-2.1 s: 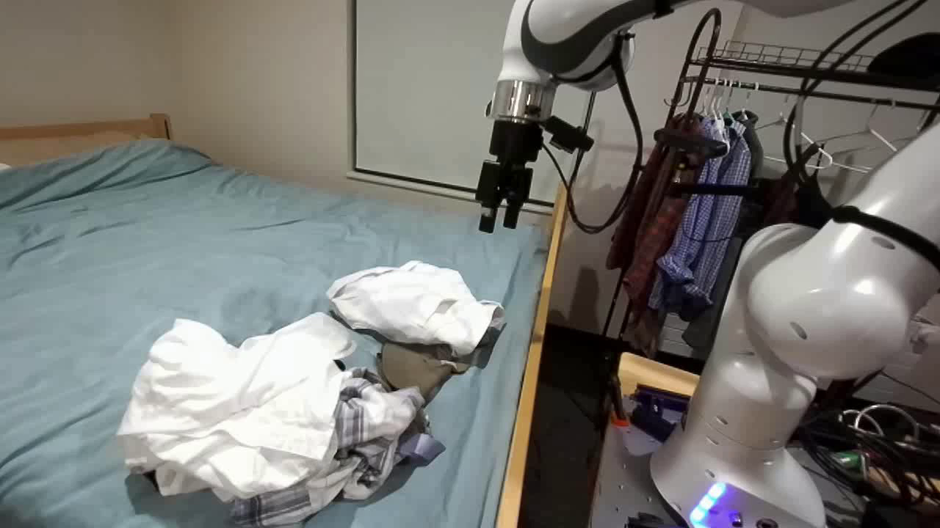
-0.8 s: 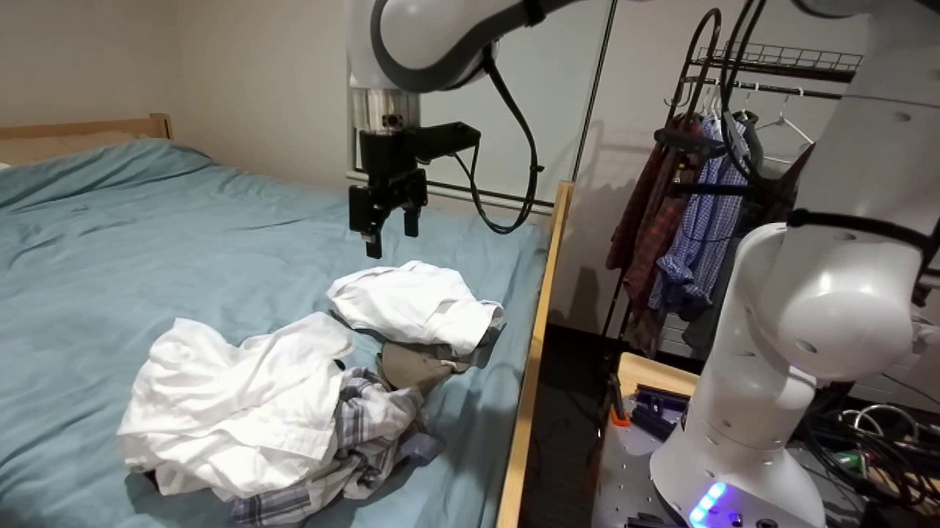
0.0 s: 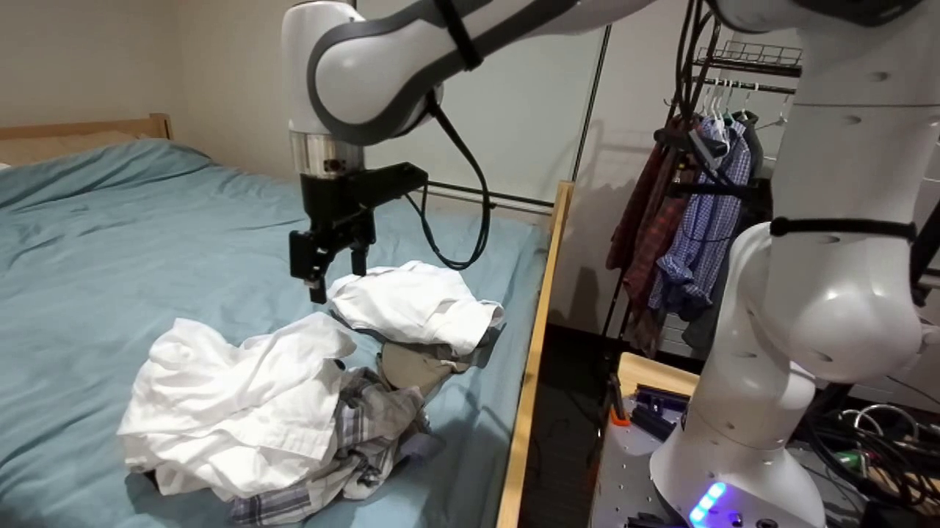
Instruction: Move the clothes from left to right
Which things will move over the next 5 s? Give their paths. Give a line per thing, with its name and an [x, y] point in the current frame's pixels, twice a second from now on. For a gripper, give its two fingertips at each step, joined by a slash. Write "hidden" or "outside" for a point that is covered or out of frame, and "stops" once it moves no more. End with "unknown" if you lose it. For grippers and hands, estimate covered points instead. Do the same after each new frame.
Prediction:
white shirt: [235, 406] [235, 406] [234, 408] [234, 410] [234, 412] [237, 412] [238, 409] [249, 383] [264, 348] [314, 326] [388, 311]
gripper: [360, 274]/[323, 299] [281, 322]/[235, 358] [256, 338]/[216, 383] [226, 360]/[190, 409] [228, 369]/[201, 417] [231, 375]/[216, 411] [224, 385]/[219, 399] [216, 369]/[214, 374] [240, 307]/[237, 311] [321, 258]/[317, 262] [410, 254]/[405, 256]

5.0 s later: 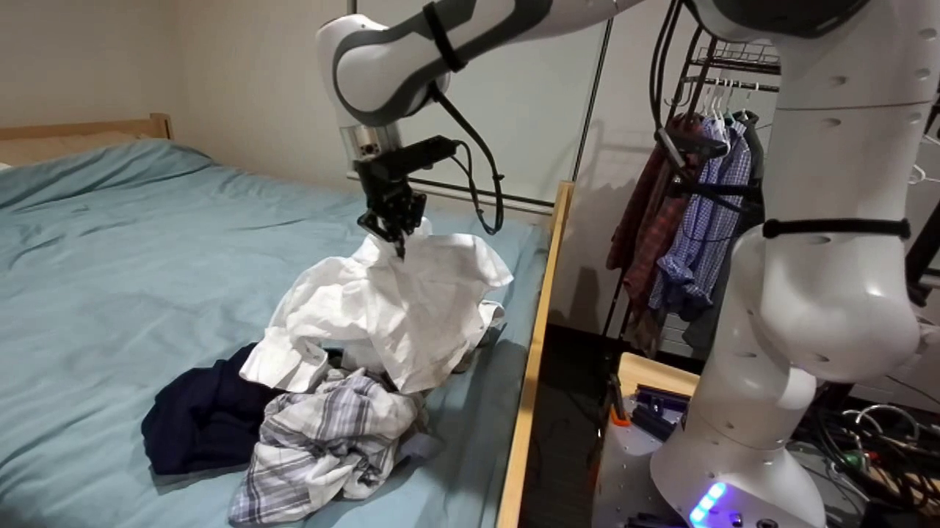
white shirt: [388, 311] [413, 291] [444, 261] [470, 241] [482, 254] [452, 263] [438, 257] [442, 263] [445, 274] [428, 273] [425, 280]
gripper: [410, 254]/[405, 256] [449, 226]/[444, 227] [469, 182]/[464, 183] [495, 164]/[490, 164] [483, 196]/[477, 196] [441, 206]/[436, 206] [431, 202]/[425, 202] [457, 208]/[452, 207] [431, 236]/[427, 235] [405, 230]/[402, 229] [405, 241]/[404, 240]

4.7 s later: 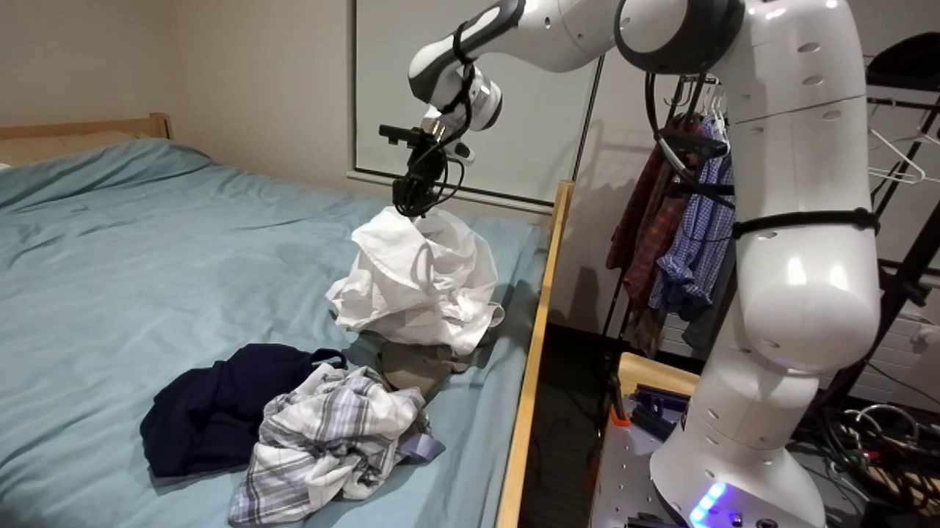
white shirt: [420, 273] [429, 285] stops
gripper: [400, 230]/[398, 229] [424, 252]/[422, 251] [420, 282]/[420, 281] [422, 293]/[423, 292] [433, 282]/[434, 277] [452, 232]/[448, 215] [432, 210]/[416, 188] [415, 221]/[389, 196] [399, 242]/[369, 218] [356, 299]/[317, 274] [329, 325]/[292, 299]

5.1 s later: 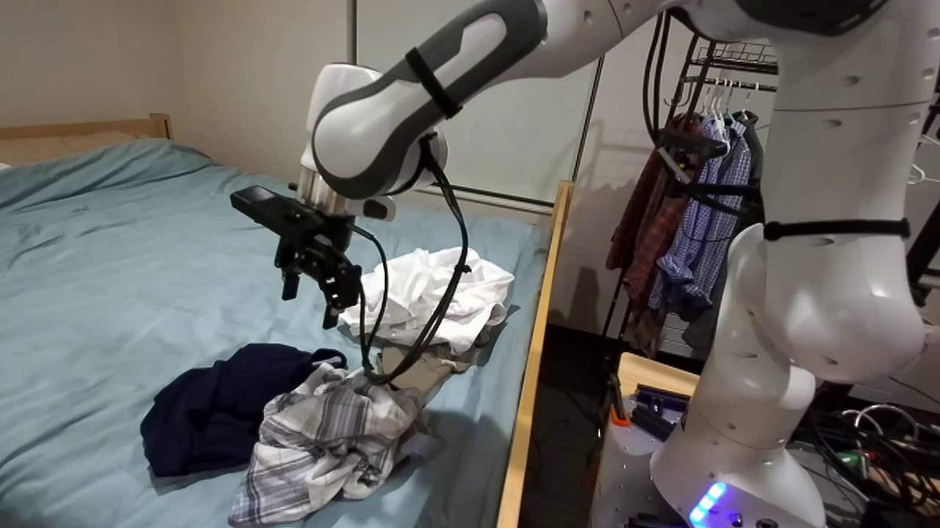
gray plaid shirt: [335, 443] [335, 443] [335, 443] [332, 444] [321, 449] [305, 457] [314, 456] [335, 430] [364, 377] [377, 331] [380, 314]
gripper: [328, 325]/[291, 299] [344, 360]/[319, 331] [366, 393]/[349, 358] [353, 410]/[349, 372] [327, 452]/[333, 410] [284, 490]/[286, 458] [294, 470]/[291, 458] [341, 403]/[339, 399] [373, 325]/[372, 323] [375, 274]/[375, 272] [376, 274]/[376, 273]

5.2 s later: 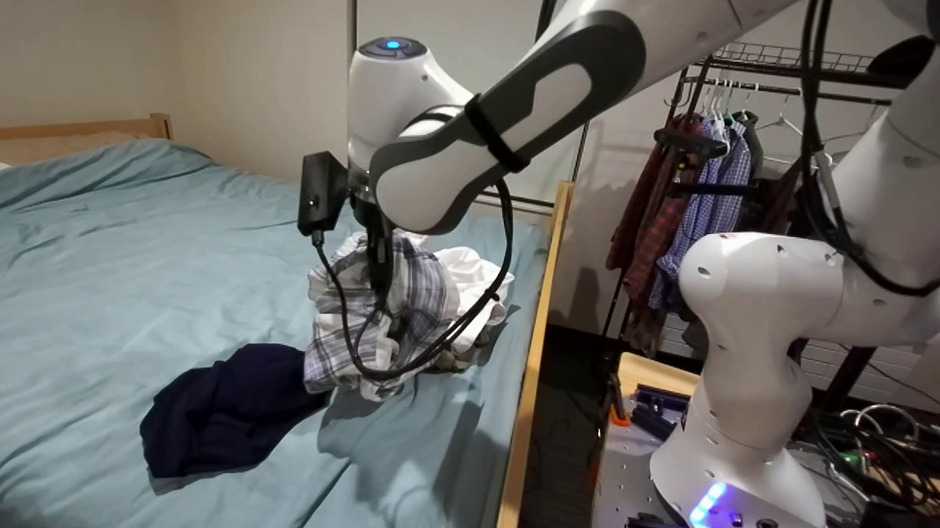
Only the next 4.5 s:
gray plaid shirt: [380, 312] [398, 272] [419, 238] [433, 211] [427, 189] [423, 204] [425, 234] [426, 256] stops
gripper: [377, 270]/[377, 268] [396, 210]/[396, 209] [404, 199]/[404, 198] [424, 177]/[424, 176] [425, 156]/[426, 156] [432, 166]/[433, 166] [441, 211]/[443, 211] [458, 245]/[459, 245] [448, 275]/[454, 275] [447, 249]/[469, 251]

